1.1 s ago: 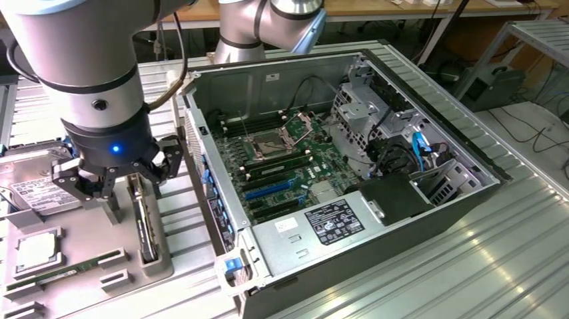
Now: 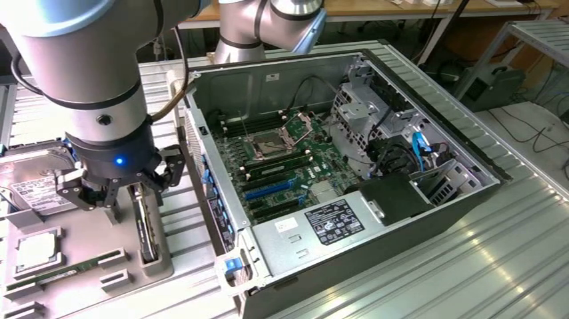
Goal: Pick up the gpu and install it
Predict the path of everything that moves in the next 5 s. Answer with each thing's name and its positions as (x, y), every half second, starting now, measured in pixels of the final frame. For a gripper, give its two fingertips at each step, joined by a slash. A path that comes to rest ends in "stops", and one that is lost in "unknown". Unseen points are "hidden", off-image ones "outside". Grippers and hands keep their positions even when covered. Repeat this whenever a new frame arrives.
gripper: (159, 202)/(122, 214) (159, 204)/(122, 215) (159, 205)/(123, 216) (160, 205)/(123, 217) (160, 206)/(124, 217) (160, 207)/(124, 219) (161, 208)/(125, 220) (161, 209)/(125, 221) (161, 211)/(126, 222) stops

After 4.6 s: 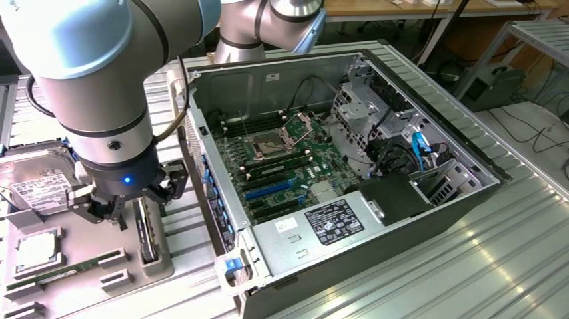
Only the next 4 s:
gripper: (162, 212)/(127, 224) (162, 214)/(128, 225) (162, 214)/(128, 225) (158, 216)/(133, 224) (156, 217)/(133, 224) (156, 217)/(133, 224) (156, 217)/(133, 224) (153, 218)/(136, 223) (151, 219)/(138, 223)

